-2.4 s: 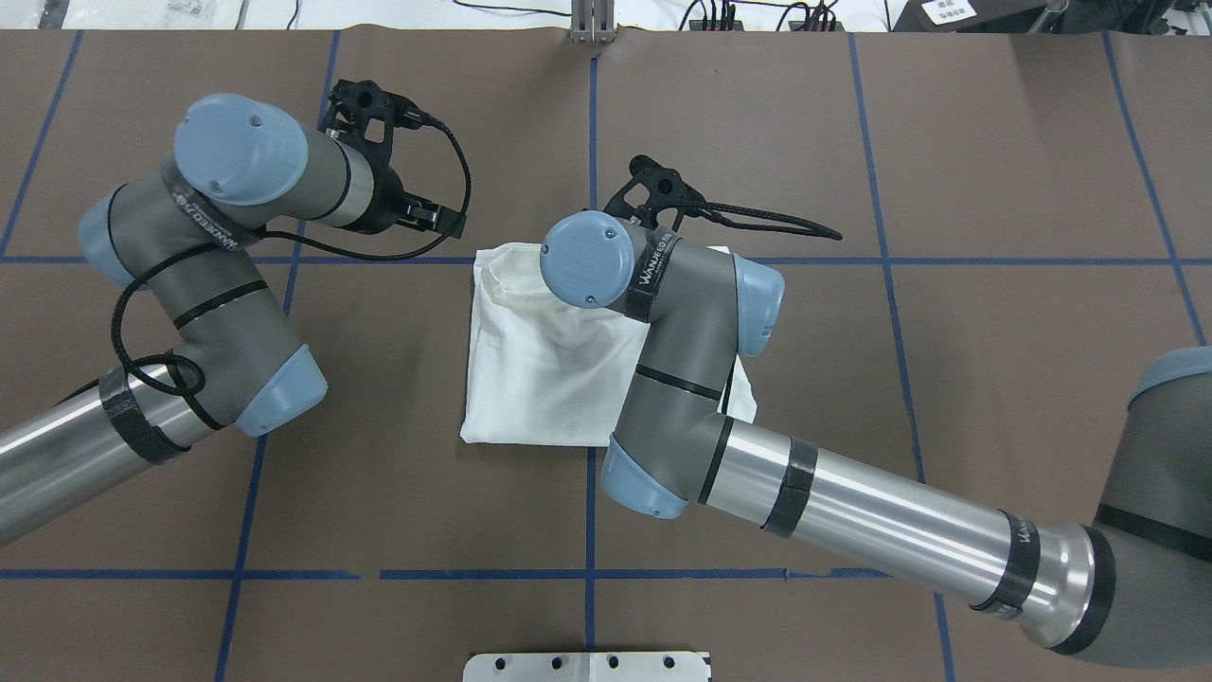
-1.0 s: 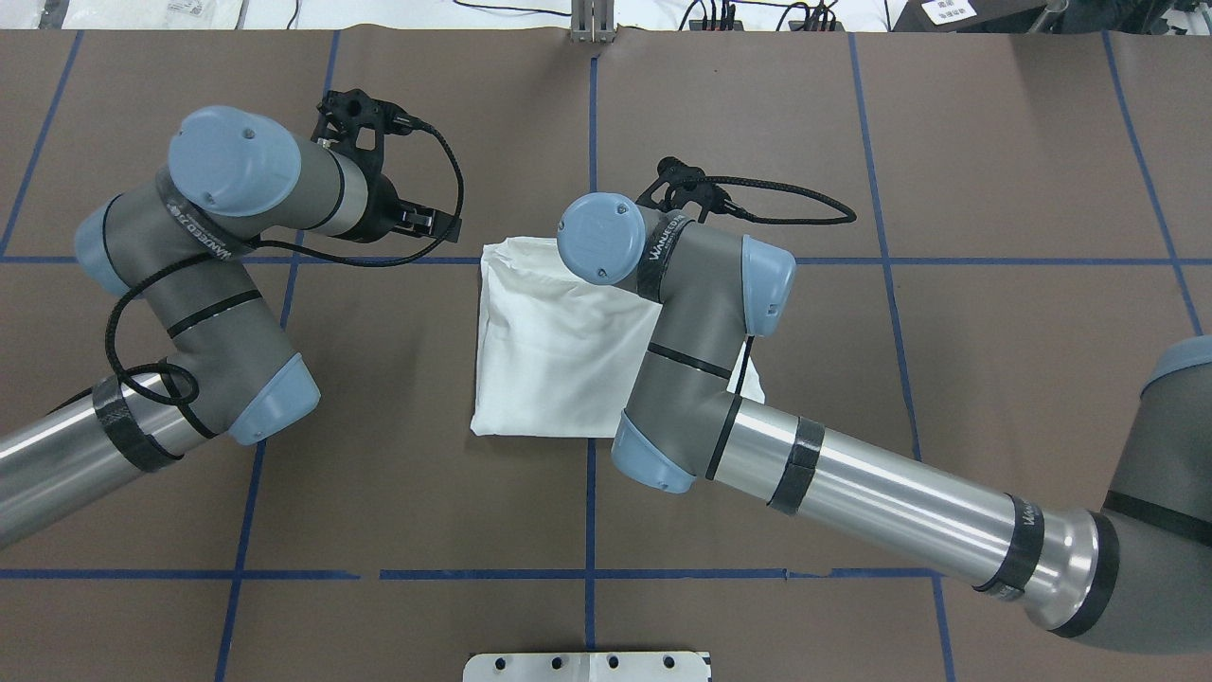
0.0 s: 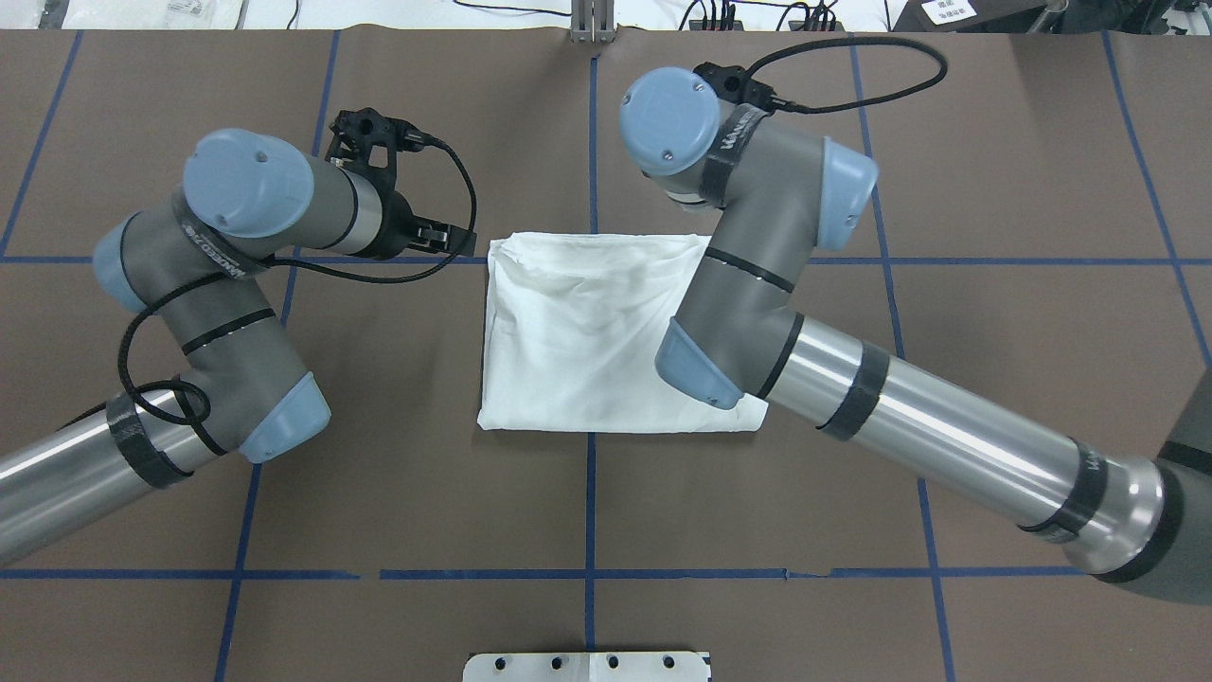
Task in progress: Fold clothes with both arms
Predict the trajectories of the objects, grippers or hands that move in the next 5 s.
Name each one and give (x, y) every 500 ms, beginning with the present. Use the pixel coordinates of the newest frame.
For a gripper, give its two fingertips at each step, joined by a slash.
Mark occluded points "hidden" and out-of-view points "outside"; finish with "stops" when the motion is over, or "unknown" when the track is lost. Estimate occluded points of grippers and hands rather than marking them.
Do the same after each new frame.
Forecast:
white folded garment: (619, 335) (619, 335) (619, 335) (619, 335) (619, 335) (619, 335) (619, 335) (619, 335) (619, 335) (619, 335) (640, 309)
robot's left gripper: (405, 235)/(469, 248) (475, 308)/(541, 319) (496, 333)/(562, 345) (495, 293)/(560, 302) (462, 216)/(525, 224) (436, 142)/(502, 153) (415, 138)/(479, 152) (403, 146)/(466, 160) stops
robot's right gripper: (682, 189)/(745, 216) (729, 183)/(802, 204) (734, 185)/(807, 205) (735, 183)/(808, 203) (737, 183)/(810, 204) (720, 202)/(791, 226) (654, 213)/(712, 251) (637, 242)/(698, 274) (636, 308)/(701, 327) (648, 294)/(712, 307) (679, 242)/(742, 249)

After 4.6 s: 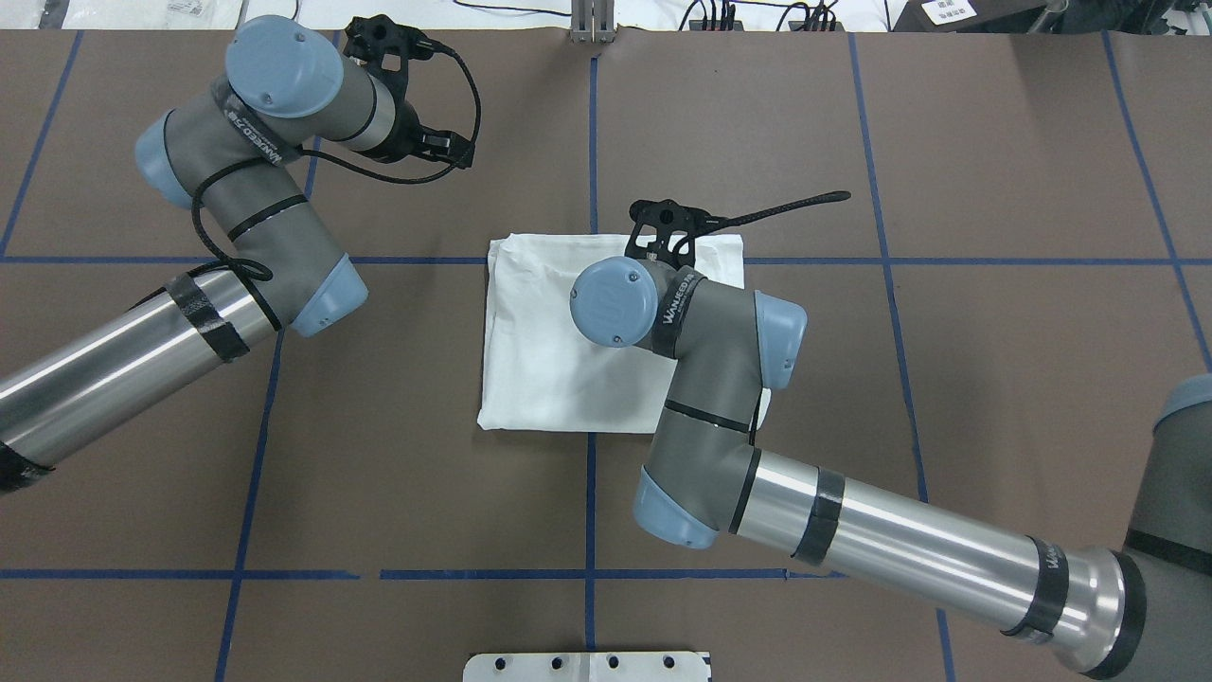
white folded garment: (619, 335) (642, 307) stops
robot's left gripper: (401, 147)/(464, 161) (406, 145)/(468, 159) (408, 143)/(471, 157) (346, 139)/(408, 160) (113, 81)/(173, 119) outside outside outside outside outside outside
robot's right gripper: (652, 284)/(716, 296) (684, 229)/(747, 235) (686, 184)/(752, 190) (783, 149)/(854, 149) (1040, 139)/(1117, 124) outside outside outside outside outside outside

